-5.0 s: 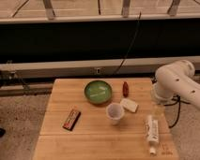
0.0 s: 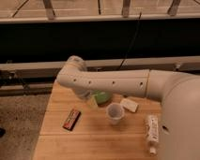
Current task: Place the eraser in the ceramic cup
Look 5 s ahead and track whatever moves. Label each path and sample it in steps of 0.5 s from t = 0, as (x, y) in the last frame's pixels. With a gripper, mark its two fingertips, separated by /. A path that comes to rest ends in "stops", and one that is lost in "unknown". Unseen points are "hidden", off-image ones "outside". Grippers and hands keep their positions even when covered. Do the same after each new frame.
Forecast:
robot's right gripper: (94, 107)/(79, 93) (90, 108)/(74, 95) (88, 109)/(71, 97) (85, 110)/(68, 100) (84, 113)/(66, 104) (84, 116)/(66, 108) (83, 118)/(65, 111) (83, 119)/(64, 113) stops

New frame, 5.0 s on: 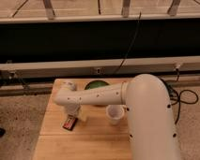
robot's right gripper: (82, 119)/(64, 113) (82, 119)/(63, 112) (80, 118)/(65, 113) (79, 118)/(66, 113) (73, 114)/(70, 113) (76, 116)/(68, 113) (81, 118)/(63, 112) (82, 118)/(63, 112) (78, 113)/(66, 110) (83, 115)/(63, 111) (82, 118)/(62, 113)

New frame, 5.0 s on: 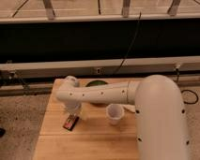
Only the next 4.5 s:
robot's right gripper: (82, 118)/(62, 113) (82, 119)/(62, 114) (82, 119)/(62, 115) (81, 120)/(61, 115) (81, 120)/(61, 116) (81, 120)/(61, 116) (81, 120)/(61, 117) (81, 120)/(61, 117) stops

